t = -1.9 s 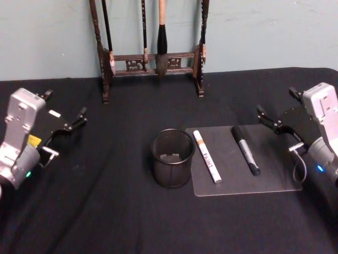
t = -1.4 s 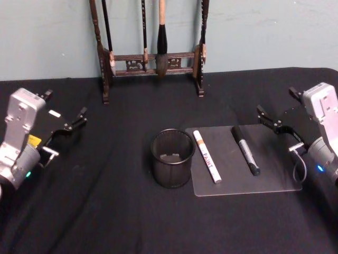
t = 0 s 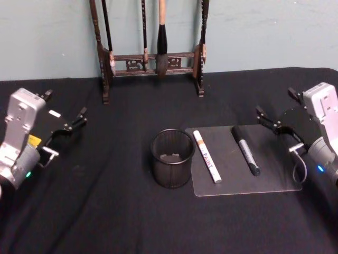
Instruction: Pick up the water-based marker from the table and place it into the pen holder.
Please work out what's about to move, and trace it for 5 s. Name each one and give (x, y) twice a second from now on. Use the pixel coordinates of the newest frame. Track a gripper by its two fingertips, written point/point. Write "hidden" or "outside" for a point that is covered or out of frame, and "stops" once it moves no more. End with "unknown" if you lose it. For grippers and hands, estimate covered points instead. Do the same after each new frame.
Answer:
robot's right gripper: (260, 111)/(291, 94) (251, 116)/(280, 101) (234, 122)/(261, 107) (226, 132)/(252, 118) (225, 139)/(251, 125) (228, 144)/(254, 131) (228, 147)/(254, 134) (227, 149)/(253, 137) (229, 149)/(252, 137) (235, 145)/(246, 140) (237, 144)/(244, 141)

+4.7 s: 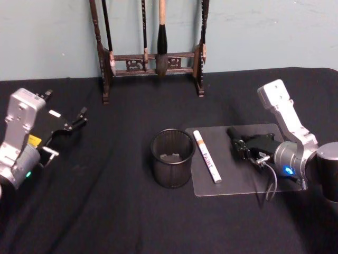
black marker with silver label: (245, 150) (244, 143) (241, 117) (226, 94) (196, 96) (174, 112) (165, 117) (164, 126) (166, 135) (168, 143) (170, 150)
robot's right gripper: (237, 144)/(244, 141) (236, 140)/(243, 137) (235, 111)/(242, 107) (219, 80)/(227, 76) (187, 87)/(193, 82) (165, 106)/(171, 100) (156, 113)/(162, 108) (155, 123)/(161, 117) (154, 123)/(162, 116) (148, 128)/(167, 110) (151, 126)/(176, 103)

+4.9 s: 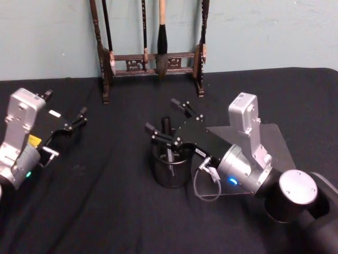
white paint marker: (206, 157) (206, 157) (206, 157) (206, 157) (206, 157) (206, 157) (206, 157) (206, 157) (206, 157) (210, 155) (212, 153)
robot's right gripper: (149, 129)/(173, 106) (179, 108)/(206, 88) (207, 127)/(233, 110) (201, 143)/(225, 127) (194, 149)/(217, 133) (189, 151)/(212, 134) (190, 154)/(213, 138) (191, 155)/(213, 139) (192, 154)/(212, 139) (198, 150)/(206, 143) (200, 148)/(205, 145)

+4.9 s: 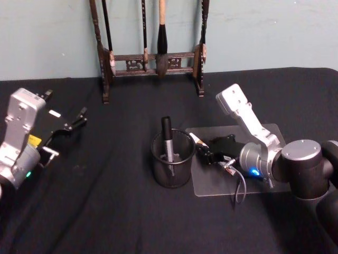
white paint marker: (212, 154) (211, 147) (211, 114) (194, 101) (179, 109) (173, 116) (169, 121) (166, 129) (164, 138) (165, 159) (164, 155)
robot's right gripper: (200, 148)/(205, 145) (200, 139)/(204, 135) (202, 101)/(207, 98) (183, 86)/(188, 82) (167, 101)/(172, 98) (164, 107)/(169, 103) (159, 112)/(164, 108) (157, 119)/(162, 116) (155, 120)/(164, 113) (148, 124)/(170, 108) (166, 102)/(193, 84)

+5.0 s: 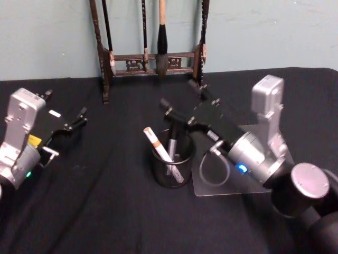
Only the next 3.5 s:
robot's right gripper: (166, 102)/(193, 84) (217, 85)/(247, 70) (238, 112)/(268, 101) (238, 116)/(268, 105) stops

